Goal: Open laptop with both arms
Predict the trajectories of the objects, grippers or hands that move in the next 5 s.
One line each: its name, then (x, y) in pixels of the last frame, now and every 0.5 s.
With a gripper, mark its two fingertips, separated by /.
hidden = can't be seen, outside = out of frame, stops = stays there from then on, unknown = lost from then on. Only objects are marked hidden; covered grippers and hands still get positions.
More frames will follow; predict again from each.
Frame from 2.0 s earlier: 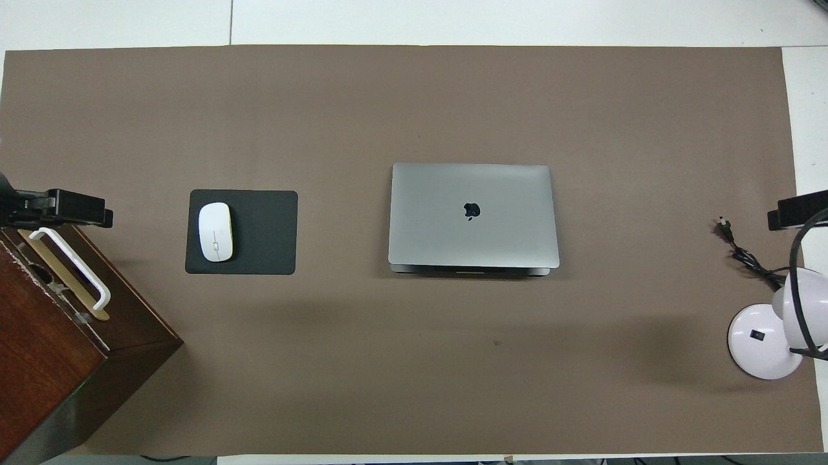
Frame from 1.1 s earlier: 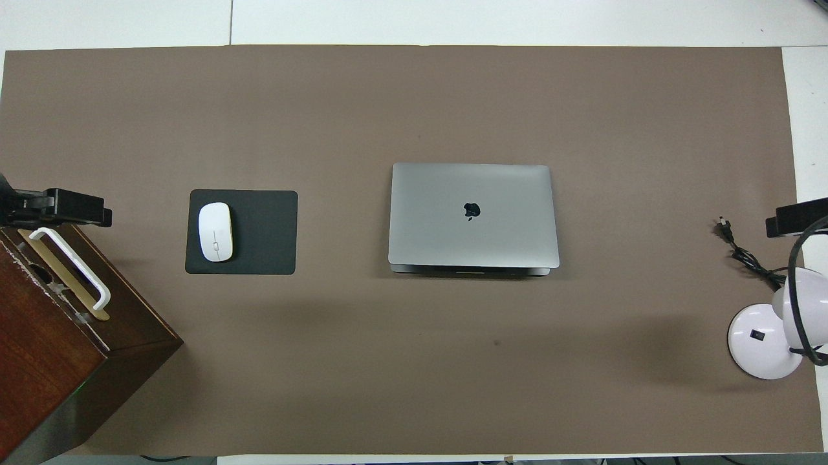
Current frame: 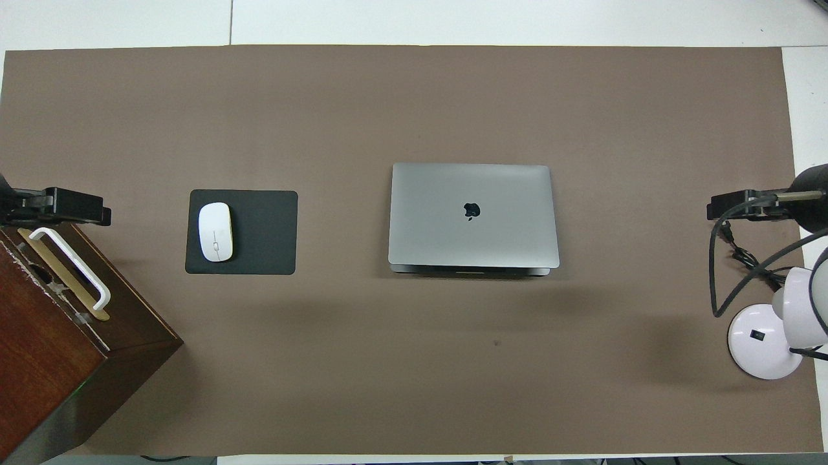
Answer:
robot's left gripper: (100, 213)/(31, 216) (100, 212)/(31, 216) (100, 212)/(31, 216) (92, 209)/(44, 215) (66, 205)/(66, 205) (88, 175)/(88, 175) (167, 187)/(167, 187) (240, 216)/(240, 215) (311, 250)/(310, 250) (361, 272)/(361, 271) (383, 271)/(382, 271)
robot's right gripper: (772, 211)/(711, 210) (738, 207)/(687, 205) (686, 224)/(641, 207) (596, 261)/(566, 232) (538, 283)/(513, 250) (518, 299)/(497, 267) (519, 298)/(498, 265) (522, 298)/(499, 263) (529, 292)/(506, 259) (534, 282)/(512, 248) (535, 271)/(513, 237)

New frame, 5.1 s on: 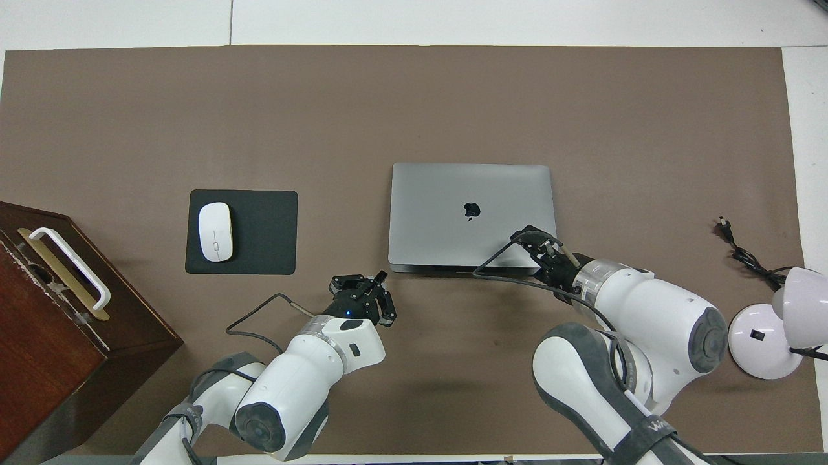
silver laptop: (474, 220) (474, 220) (474, 220) (474, 220) (474, 218) (474, 217) (474, 208) (476, 192) stops
robot's left gripper: (385, 268)/(384, 267) (389, 259)/(389, 259) (396, 252)/(396, 252) (398, 251)/(398, 251) (398, 251)/(398, 251) (398, 251)/(398, 251) (398, 251)/(398, 251) (398, 251)/(398, 251) (400, 247)/(399, 247) (377, 233)/(376, 233) (317, 226)/(313, 225)
robot's right gripper: (534, 270)/(513, 236) (534, 265)/(512, 231) (530, 258)/(509, 224) (526, 248)/(506, 213) (518, 225)/(498, 187) (513, 182)/(495, 141) (535, 135)/(522, 90) (536, 123)/(525, 76) (534, 96)/(523, 43) (713, 5)/outside outside/(771, 78)

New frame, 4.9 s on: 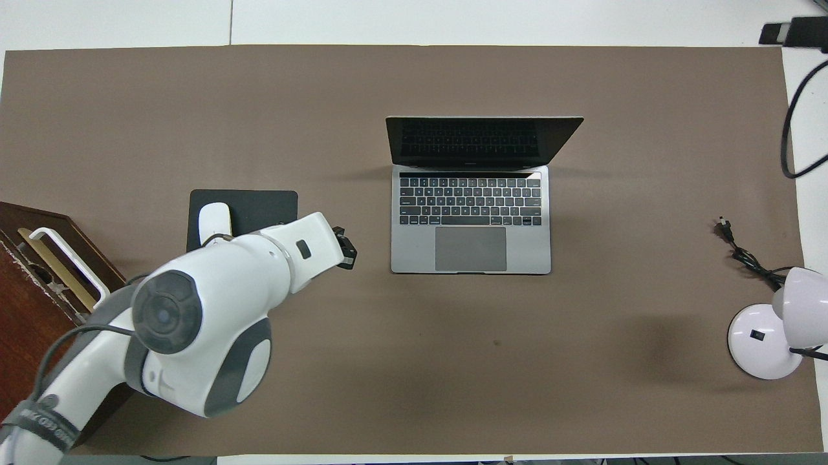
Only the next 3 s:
robot's left gripper: (336, 228)/(336, 228) (265, 225)/(227, 216) (195, 223)/(133, 217) (115, 208)/(49, 216) (93, 197)/(24, 206) (103, 200)/(35, 209) (104, 209)/(36, 217)
robot's right gripper: (824, 39)/(767, 35) outside/(783, 195) (809, 240)/(741, 234) (810, 215)/(738, 211) (819, 194)/(746, 191) (822, 203)/(749, 199) outside/(756, 223)

